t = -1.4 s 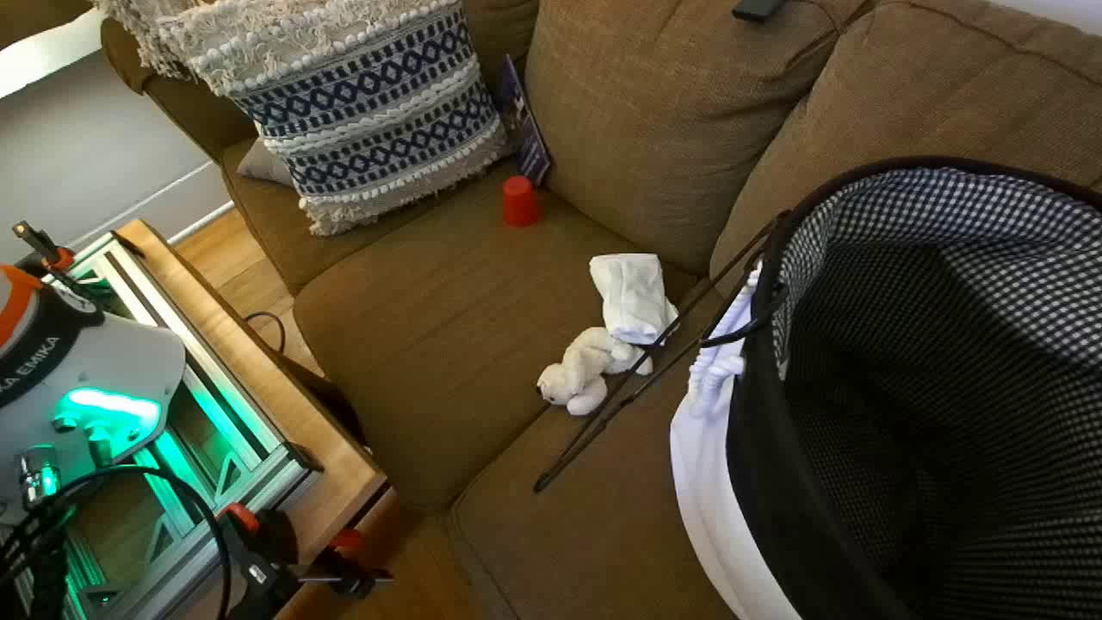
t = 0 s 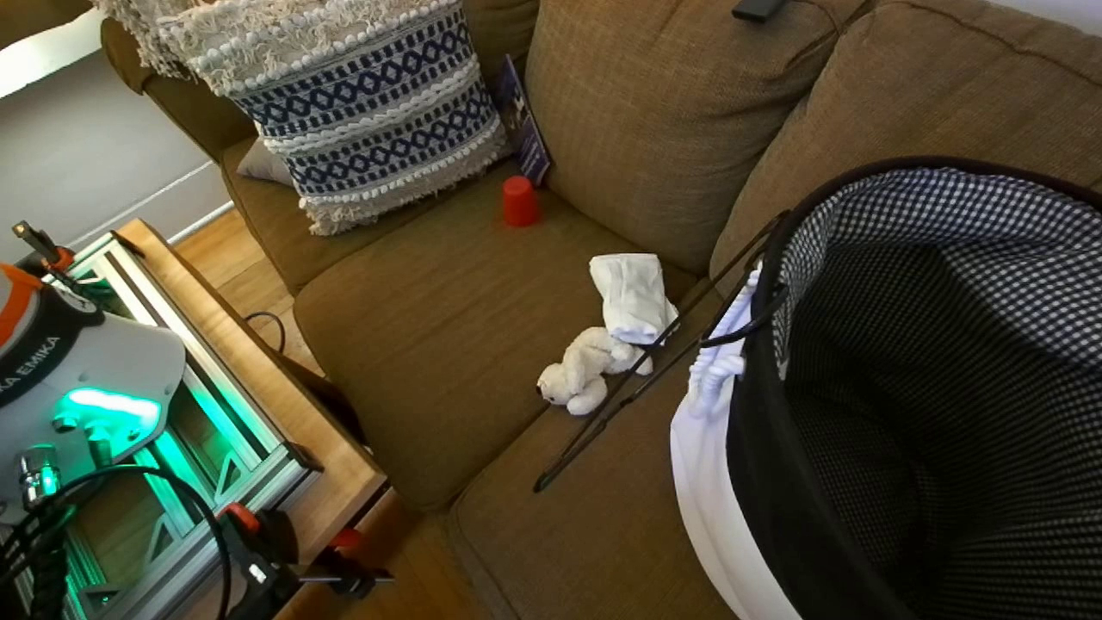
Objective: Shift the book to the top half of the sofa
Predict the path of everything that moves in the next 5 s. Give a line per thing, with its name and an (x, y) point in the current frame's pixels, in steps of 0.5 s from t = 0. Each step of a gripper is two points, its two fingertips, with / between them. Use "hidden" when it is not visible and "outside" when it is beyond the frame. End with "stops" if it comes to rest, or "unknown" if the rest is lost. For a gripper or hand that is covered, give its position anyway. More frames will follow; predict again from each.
gripper: outside (367, 5)/outside (449, 30)/(416, 7) (487, 37)/(437, 19) (489, 28)/(434, 13) (471, 44)/(410, 35) (472, 35)/(411, 37) (498, 87)/(447, 99) (506, 80)/(458, 92) (523, 93)/(480, 105) (532, 113)/(496, 121)

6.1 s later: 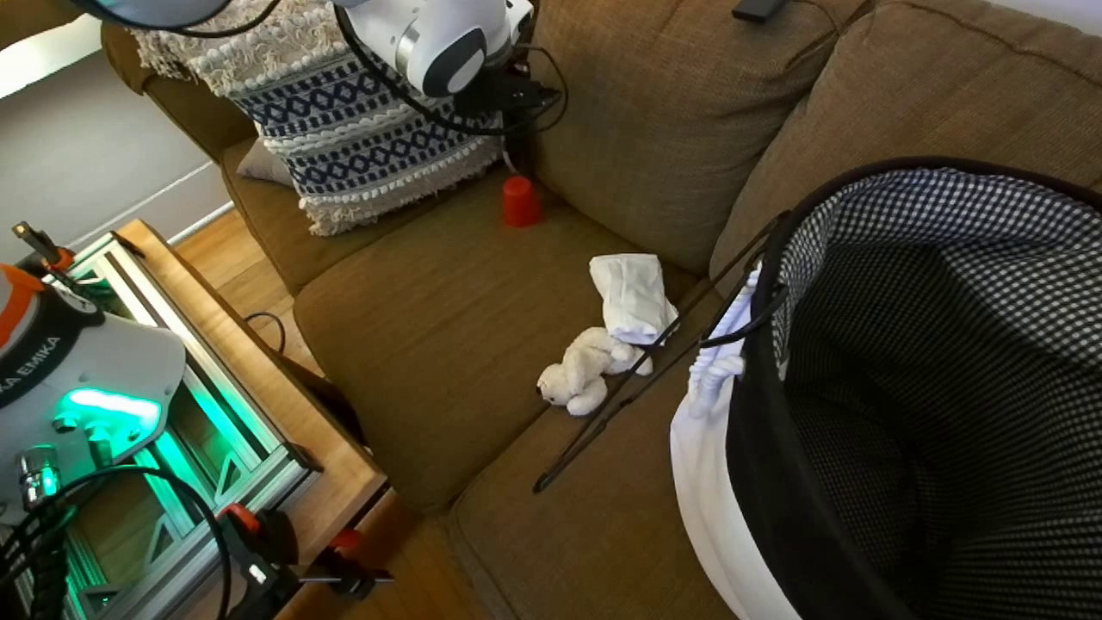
purple book: (520, 103) (563, 50) (601, 3) hidden hidden hidden hidden hidden hidden hidden hidden
gripper: (504, 95)/(499, 95) (529, 37)/(523, 38) outside outside outside outside outside outside outside outside outside

